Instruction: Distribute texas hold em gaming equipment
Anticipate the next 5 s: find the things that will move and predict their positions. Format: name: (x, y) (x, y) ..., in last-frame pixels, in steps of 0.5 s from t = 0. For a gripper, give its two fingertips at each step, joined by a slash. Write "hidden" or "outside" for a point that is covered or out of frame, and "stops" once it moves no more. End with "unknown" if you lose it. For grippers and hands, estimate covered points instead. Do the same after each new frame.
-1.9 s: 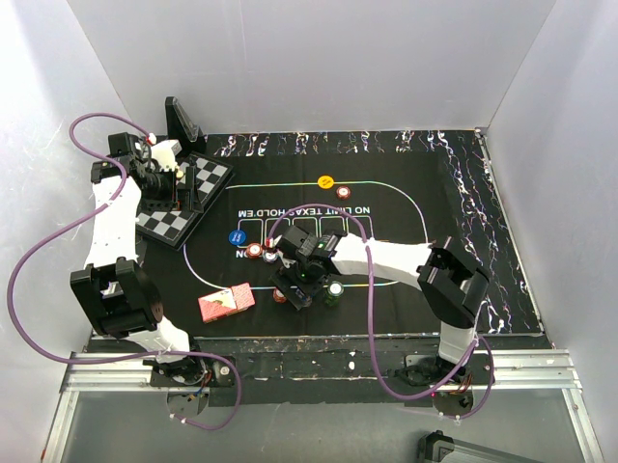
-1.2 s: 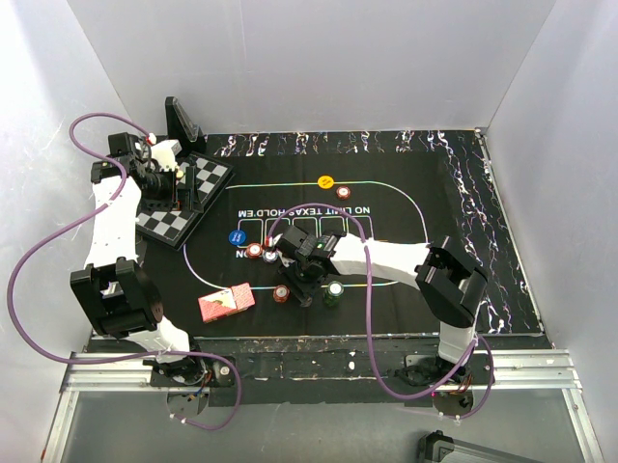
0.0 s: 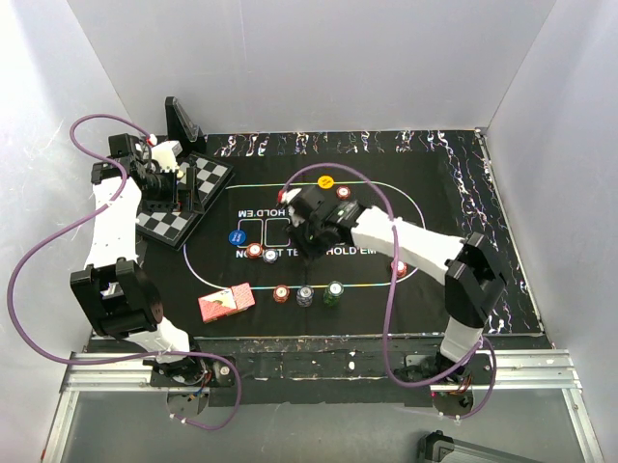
right gripper: (306, 258)/(318, 250) (344, 197)/(358, 195) (349, 193)/(363, 192) (352, 189)/(368, 188) (347, 184)/(374, 183) (330, 212)/(358, 205) (296, 286)/(320, 269) (294, 300)/(313, 285) (299, 302)/(312, 290) (300, 297)/(311, 287) (316, 266)/(328, 259)

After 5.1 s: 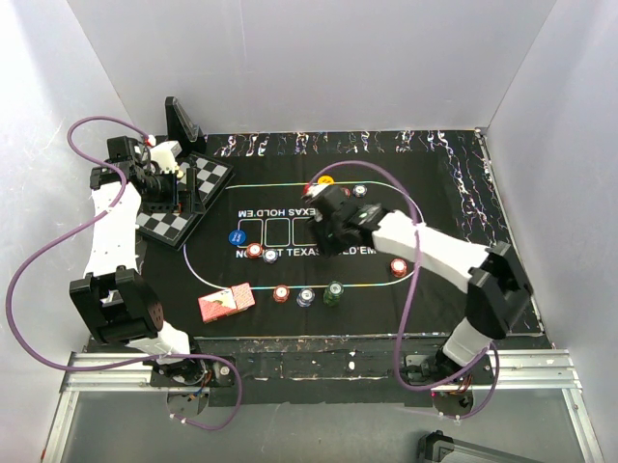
green poker chip stack: (334, 290) (334, 290) (334, 290) (334, 290) (334, 290) (334, 290) (334, 290) (334, 290) (331, 286) (324, 273) (295, 261)
right gripper: (323, 253)/(336, 246) (383, 246)/(397, 241) (397, 251)/(413, 247) (390, 246)/(416, 241) (371, 230)/(401, 225) (317, 271)/(344, 255) (318, 290)/(344, 276) (323, 295)/(343, 284) (324, 290)/(338, 282) (317, 276)/(330, 269) (289, 265)/(301, 257)

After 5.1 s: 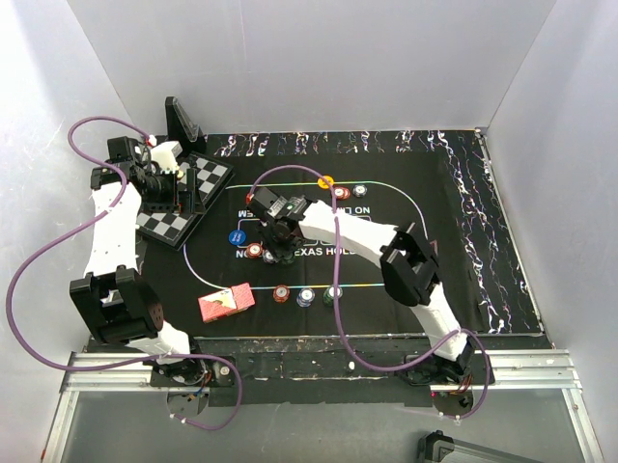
green poker chip stack: (286, 258) (281, 262) (275, 267) (271, 274) stops
right gripper: (279, 262)/(292, 254) (275, 266)/(287, 258) (269, 271)/(281, 262) (266, 278)/(277, 269) (264, 280)/(275, 270) (259, 272)/(282, 257) (280, 268)/(305, 253) (316, 289)/(343, 275) (318, 295)/(344, 281) (322, 299)/(343, 287) (326, 293)/(340, 285)

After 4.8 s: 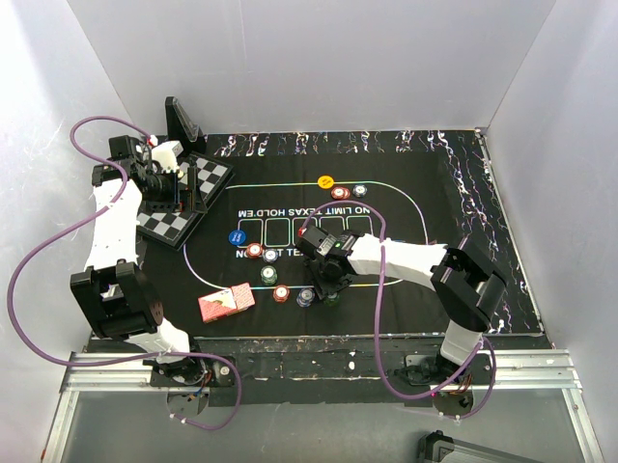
green poker chip stack: (333, 293) (333, 281) (360, 221) (374, 196) stops
right gripper: (325, 297)/(340, 289) (326, 284)/(341, 277) (354, 222)/(368, 218) (367, 197)/(381, 194) (370, 197)/(384, 195) (365, 182)/(393, 184) (340, 243)/(370, 237) (318, 297)/(349, 285) (322, 302)/(345, 291) (324, 300)/(342, 292) (330, 295)/(345, 288)

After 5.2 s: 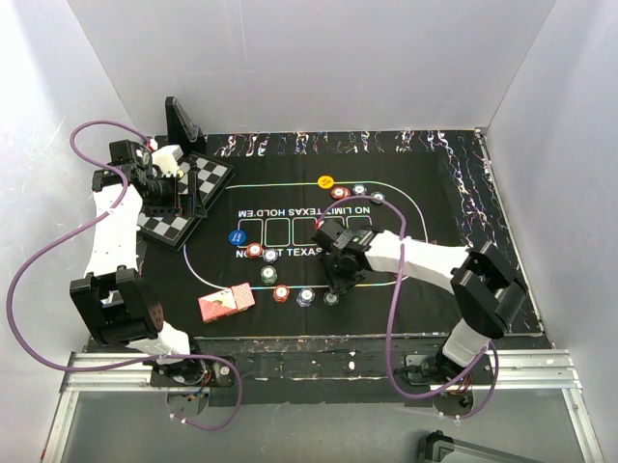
green poker chip stack: (341, 288) (380, 283) stops
red playing card box: (226, 302) (226, 302) (226, 302) (226, 302) (226, 302) (226, 302) (226, 302) (226, 302) (228, 293) (232, 276) (236, 260)
left gripper: (206, 216)/(203, 193) (206, 216)/(203, 193) (207, 216)/(204, 193) (206, 246)/(214, 227) (206, 281)/(225, 265) (208, 311)/(228, 290) (216, 316)/(220, 292) (221, 317)/(216, 293) (224, 307)/(219, 284) (229, 289)/(224, 267) (234, 271)/(229, 249)
right gripper: (334, 291)/(349, 285) (372, 284)/(388, 281) (375, 284)/(390, 281) (368, 271)/(395, 268) (363, 259)/(394, 256) (358, 256)/(386, 251) (354, 253)/(376, 245) (351, 252)/(370, 241) (344, 246)/(361, 234) (332, 238)/(347, 223) (320, 229)/(334, 212)

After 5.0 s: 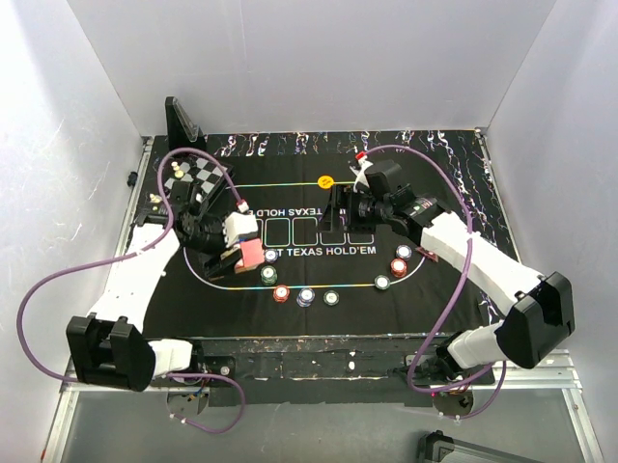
red playing card box: (237, 258) (247, 229) (254, 214) (258, 211) (263, 208) (268, 210) (271, 211) (267, 210) stops
left gripper: (235, 270)/(229, 248) (244, 239)/(238, 218) (249, 225)/(244, 204) (253, 221)/(247, 201) (256, 219)/(250, 199) (256, 224)/(251, 200) (256, 228)/(251, 201) (253, 229)/(249, 204) (251, 227)/(247, 204) (251, 229)/(247, 204) (250, 221)/(247, 203)
right gripper: (320, 229)/(333, 211) (284, 211)/(296, 197) (266, 208)/(275, 195) (266, 208)/(272, 195) (267, 207)/(271, 195) (271, 210)/(277, 198) (271, 212)/(279, 201) (264, 213)/(273, 202) (262, 208)/(269, 198) stops

